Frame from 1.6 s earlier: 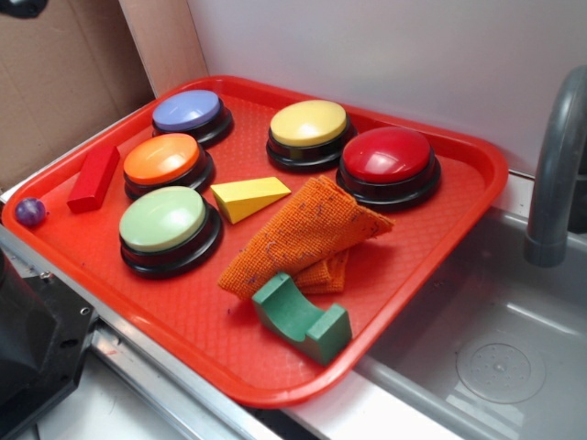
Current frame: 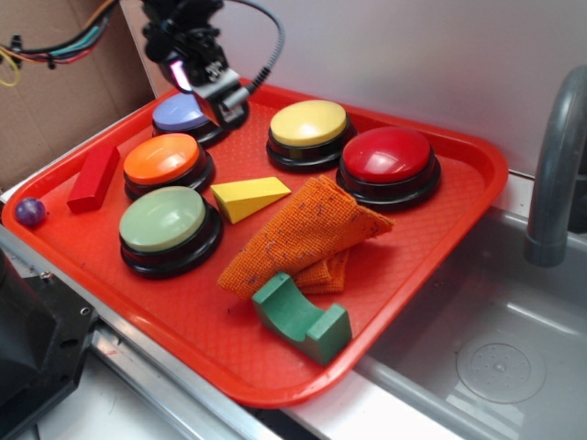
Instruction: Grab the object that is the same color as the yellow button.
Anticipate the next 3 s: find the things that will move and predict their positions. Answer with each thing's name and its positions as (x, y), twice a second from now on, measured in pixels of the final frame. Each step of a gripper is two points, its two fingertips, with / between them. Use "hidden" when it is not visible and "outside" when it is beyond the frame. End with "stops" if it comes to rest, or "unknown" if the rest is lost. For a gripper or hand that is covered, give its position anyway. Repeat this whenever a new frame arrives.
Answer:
yellow wedge block: (247, 197) (247, 197) (247, 197) (247, 198) (247, 200) (244, 182) (242, 131)
robot's right gripper: (199, 79)/(234, 105) (237, 123)/(268, 154) (246, 154)/(274, 188) (248, 173)/(276, 207) (248, 184)/(269, 211) (242, 168)/(265, 193) (241, 68)/(272, 87)

